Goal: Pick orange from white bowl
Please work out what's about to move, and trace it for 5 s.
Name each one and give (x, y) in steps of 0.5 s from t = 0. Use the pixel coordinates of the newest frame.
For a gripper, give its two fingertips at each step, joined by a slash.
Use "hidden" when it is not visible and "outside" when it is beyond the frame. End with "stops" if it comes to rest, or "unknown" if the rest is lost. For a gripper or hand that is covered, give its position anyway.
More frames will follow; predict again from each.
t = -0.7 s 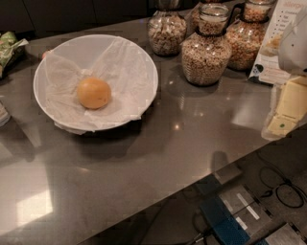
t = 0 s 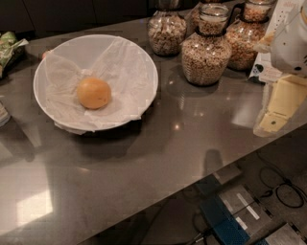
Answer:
robot gripper: (260, 133)/(255, 48) (212, 114)/(209, 32) (200, 109)/(196, 27) (172, 106)/(173, 31) (152, 103)/(155, 35) (135, 98)/(140, 40) (120, 99)/(128, 45) (105, 109)/(111, 56) (96, 113)/(100, 65) (91, 114)/(95, 71) (90, 114)/(95, 73)

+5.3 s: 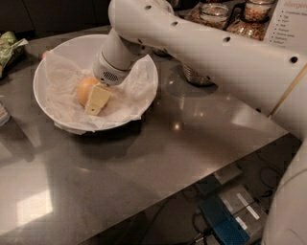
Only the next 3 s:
orange: (94, 93) (94, 93) (94, 93) (98, 87) (102, 81) (110, 72) (127, 56)
robot gripper: (89, 114)/(93, 74) (86, 113)/(92, 77) (85, 112)/(91, 80) (90, 106)/(95, 74) (95, 99)/(99, 69) (105, 89)/(107, 59) (122, 72)/(121, 42)

